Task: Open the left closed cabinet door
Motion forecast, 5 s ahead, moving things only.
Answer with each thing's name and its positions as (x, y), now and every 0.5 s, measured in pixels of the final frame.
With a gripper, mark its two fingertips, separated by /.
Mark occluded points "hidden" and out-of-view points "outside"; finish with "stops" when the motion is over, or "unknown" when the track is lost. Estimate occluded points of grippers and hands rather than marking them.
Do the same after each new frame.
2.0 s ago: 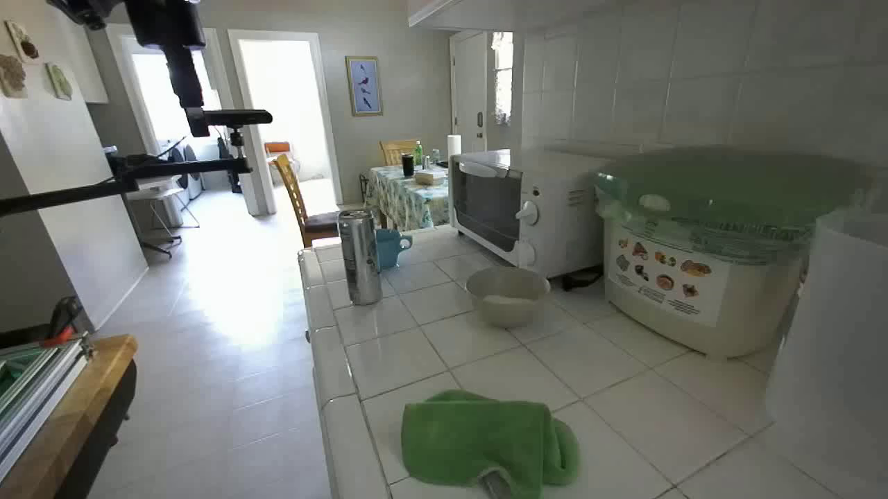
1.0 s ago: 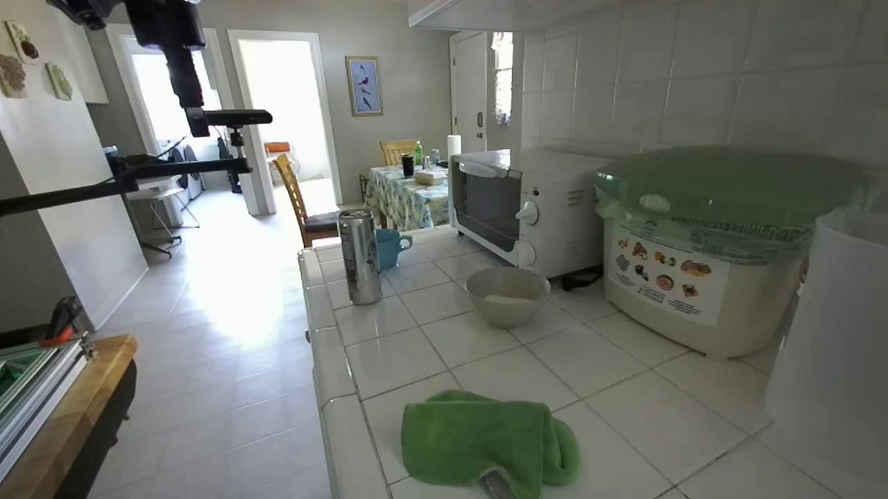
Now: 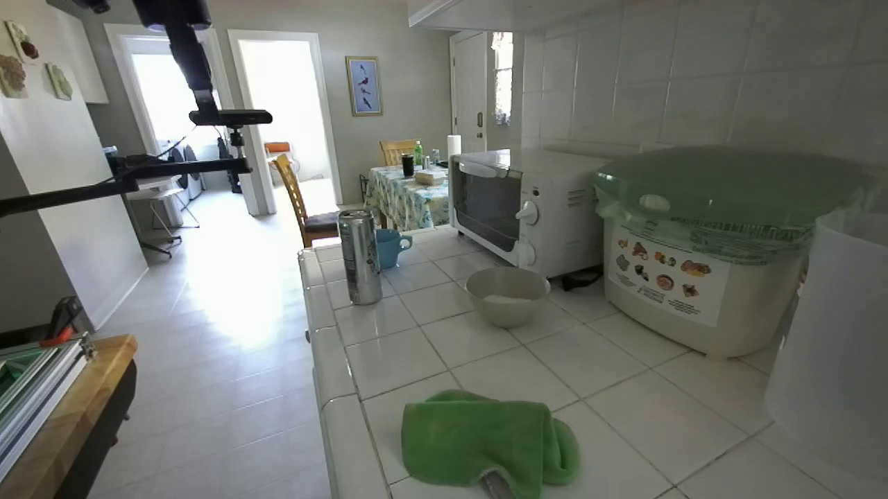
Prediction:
gripper: (214, 120)/(214, 119) (241, 76)/(244, 77) (263, 16)/(270, 18) outside outside outside outside outside outside outside outside

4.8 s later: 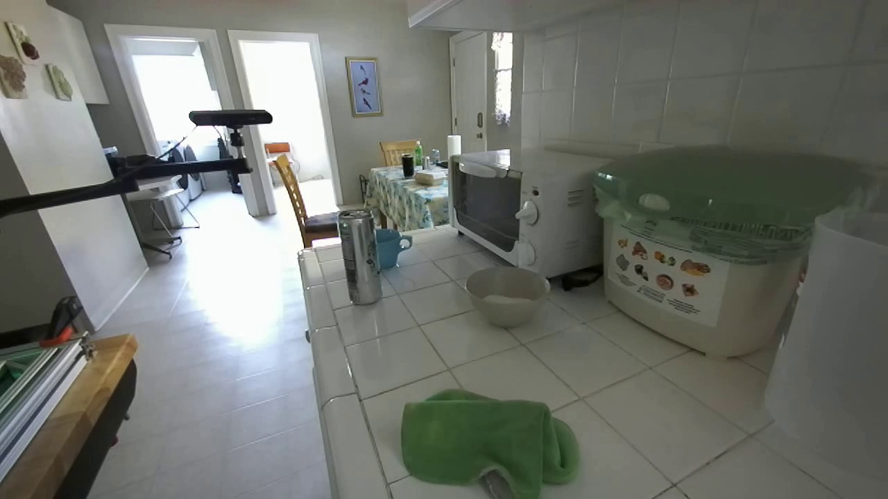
white cabinet door: (425, 10) (425, 10) (425, 10) (424, 10) (421, 10) (418, 10) (412, 9) (405, 8) (400, 8) (393, 8) (387, 8)

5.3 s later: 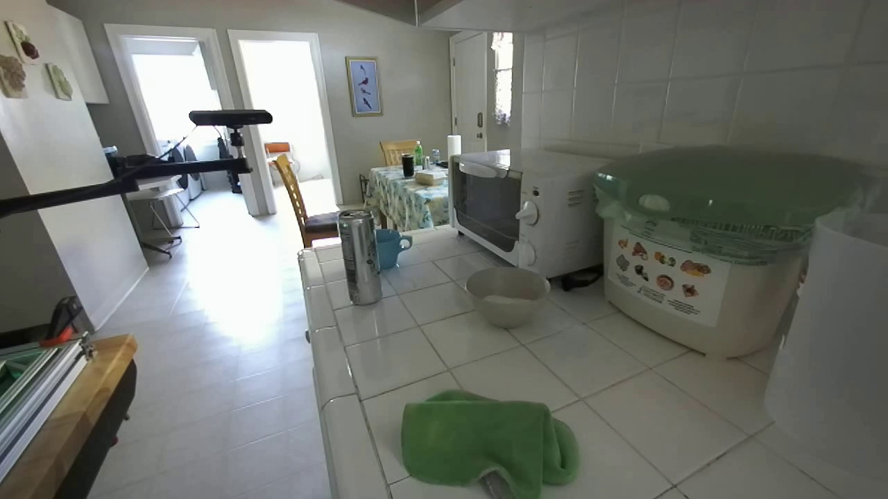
white cabinet door: (383, 8) (375, 8) (360, 9) (343, 9) (326, 10) stops

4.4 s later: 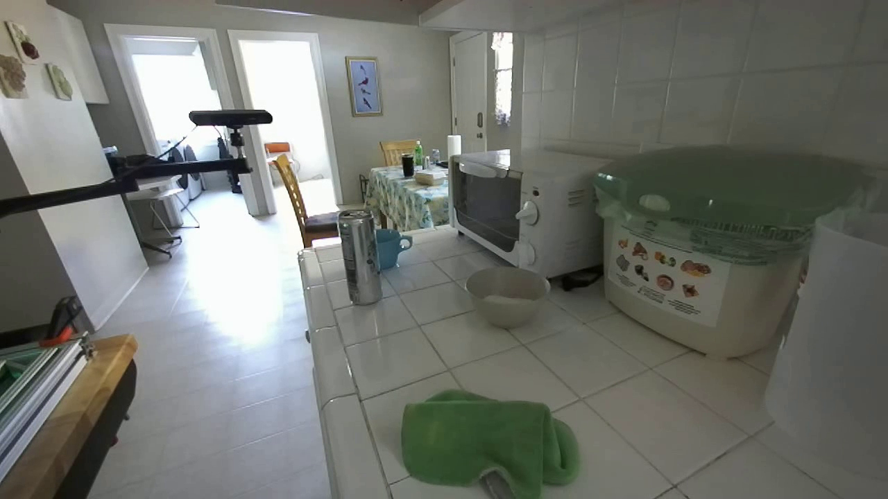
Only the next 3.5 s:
gripper: outside outside outside outside outside outside outside/(371, 1) outside/(348, 16)

